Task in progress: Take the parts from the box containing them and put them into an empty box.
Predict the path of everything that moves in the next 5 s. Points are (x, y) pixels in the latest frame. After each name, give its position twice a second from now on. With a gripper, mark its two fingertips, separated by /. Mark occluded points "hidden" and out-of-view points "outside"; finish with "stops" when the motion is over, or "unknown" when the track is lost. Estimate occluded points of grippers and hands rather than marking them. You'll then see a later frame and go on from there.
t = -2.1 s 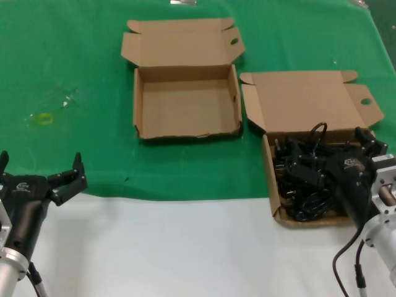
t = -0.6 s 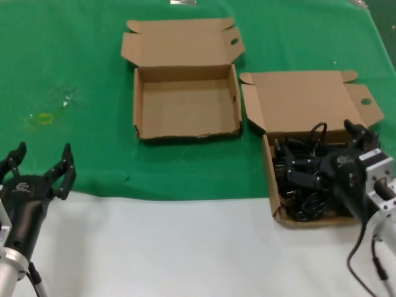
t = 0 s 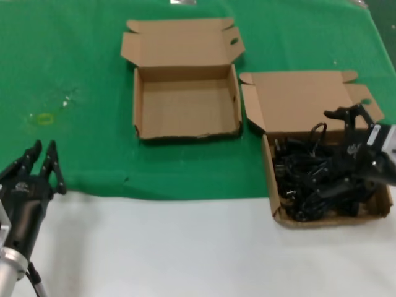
bundled black power cord: (318, 160) (318, 160) (318, 160) (318, 160) (318, 161) (318, 158) (309, 133) (275, 103) (242, 99) (209, 95) (189, 93)
robot's left gripper: (32, 148)/(52, 147) (40, 147)/(45, 147) stops
robot's right gripper: (300, 172)/(327, 115) (340, 190)/(332, 130) (337, 182)/(320, 126) (339, 189)/(323, 138) (336, 184)/(325, 148) (330, 171)/(325, 155) (325, 137)/(323, 127) (278, 109)/(278, 100) (225, 101)/(225, 92) (192, 102)/(192, 93) (190, 99)/(190, 91)

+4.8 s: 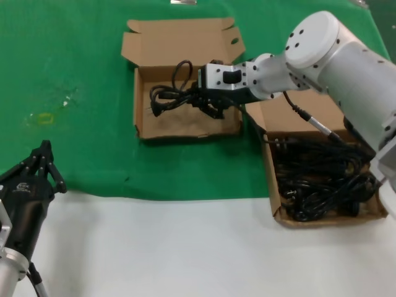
bundled black power cord: (189, 93) (190, 93) (192, 94) (194, 96) (196, 98) stops
robot's left gripper: (40, 147)/(45, 147) (40, 147)/(45, 147) (40, 147)/(45, 147) (40, 147)/(45, 147) (40, 147)/(45, 147) (34, 147)/(50, 147) (21, 150)/(61, 149) (9, 155)/(70, 153) (3, 157)/(74, 155) stops
robot's right gripper: (190, 101)/(190, 92) (190, 100)/(189, 92) (192, 102)/(192, 89) (193, 98)/(193, 73) (194, 99)/(196, 53) (172, 130)/(183, 78) (159, 149)/(186, 101) (176, 151)/(215, 113) (221, 148)/(270, 122) (284, 145)/(343, 131) (295, 144)/(355, 132)

